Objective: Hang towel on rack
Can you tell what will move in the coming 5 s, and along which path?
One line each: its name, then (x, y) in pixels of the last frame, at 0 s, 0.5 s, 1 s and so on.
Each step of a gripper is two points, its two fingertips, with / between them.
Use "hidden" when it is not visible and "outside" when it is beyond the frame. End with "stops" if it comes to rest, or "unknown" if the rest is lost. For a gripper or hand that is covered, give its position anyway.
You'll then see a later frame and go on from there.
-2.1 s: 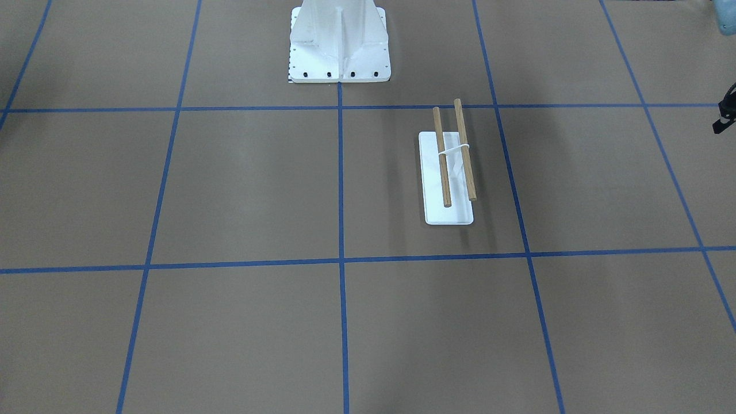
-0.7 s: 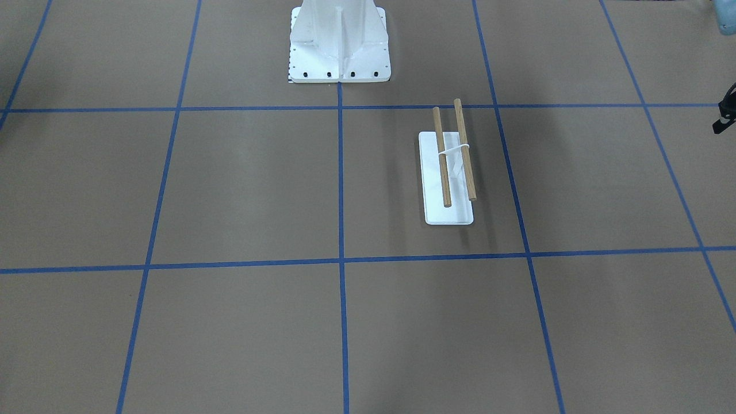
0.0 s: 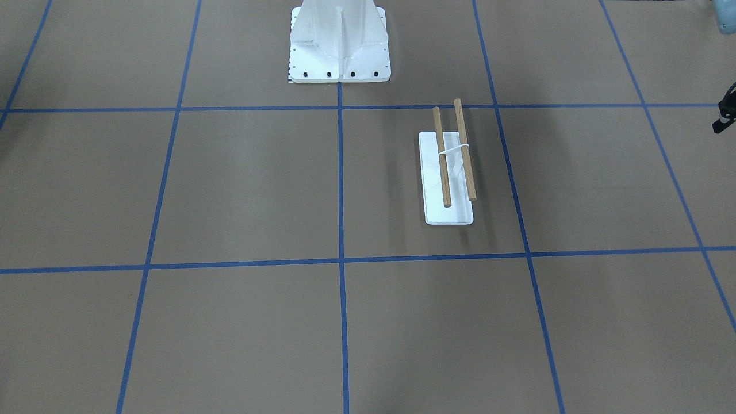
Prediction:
grey and blue towel: hidden hidden hidden hidden hidden hidden (1, 237) (56, 212) (133, 177) (188, 155) (233, 140)
robot's left gripper: outside/(717, 130) outside/(717, 130) outside/(717, 130) outside/(717, 130) outside/(717, 129) outside/(711, 128) outside/(695, 145) (735, 179)/(695, 171) (709, 171)/(684, 162) (690, 181)/(671, 159) (625, 148)/(638, 142)
robot's right gripper: outside outside outside outside outside outside outside outside (84, 153)/(83, 153) (150, 124)/(149, 124) (210, 110)/(210, 110)

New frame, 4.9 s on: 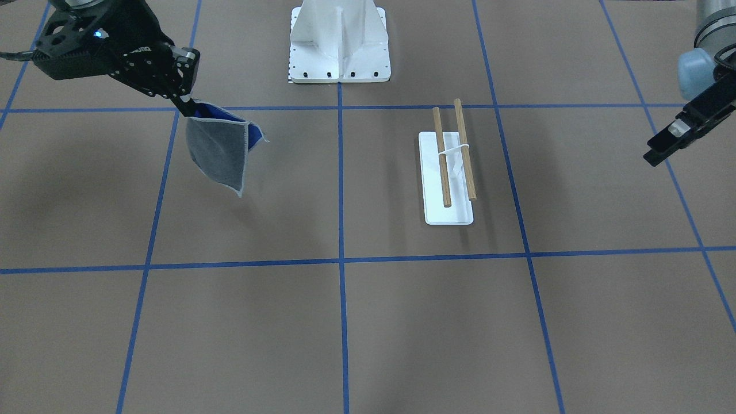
grey and blue towel: (221, 144) (262, 132) (298, 122) (317, 115) (333, 116) (348, 118) (359, 118) (361, 118) (363, 118) (374, 119) (397, 124)
robot's left gripper: (645, 162)/(649, 150) (562, 111)/(583, 120) (490, 86)/(508, 109) (463, 85)/(470, 102) (429, 85)/(429, 111) (417, 73)/(410, 95) (405, 74)/(395, 97) (398, 74)/(388, 97) (388, 84)/(384, 91) (388, 89)/(387, 89) (397, 95)/(396, 96)
robot's right gripper: (195, 113)/(194, 113) (244, 100)/(243, 100) (280, 86)/(279, 86) (305, 74)/(304, 74) (335, 74)/(334, 75) (347, 78)/(346, 78) (356, 76)/(355, 76) (360, 74)/(359, 74) (360, 75)/(359, 75) (368, 73)/(348, 77) (352, 51)/(301, 66)

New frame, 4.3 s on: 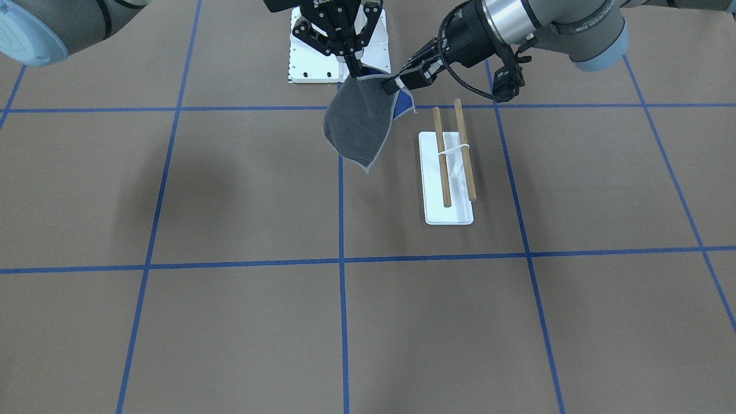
grey and blue towel: (365, 117) (387, 122) (410, 127) (432, 136) (454, 151) (460, 160) (461, 166) (461, 173) (455, 175) (450, 177) (450, 177)
robot's left gripper: (386, 87)/(386, 88) (390, 92)/(389, 92) (411, 100)/(410, 100) (438, 102)/(437, 101) (471, 123)/(470, 123) (510, 143)/(509, 143) (518, 149)/(518, 149) (519, 152)/(517, 150) (536, 159)/(516, 146) (633, 198)/(608, 187) outside
robot's right gripper: (360, 75)/(358, 76) (372, 62)/(330, 73) (301, 50)/(250, 65) (244, 74)/(192, 85) (194, 93)/(139, 102) (158, 105)/(102, 112) (122, 112)/(65, 117) (68, 121)/(9, 124) (38, 120)/outside (2, 125)/outside outside

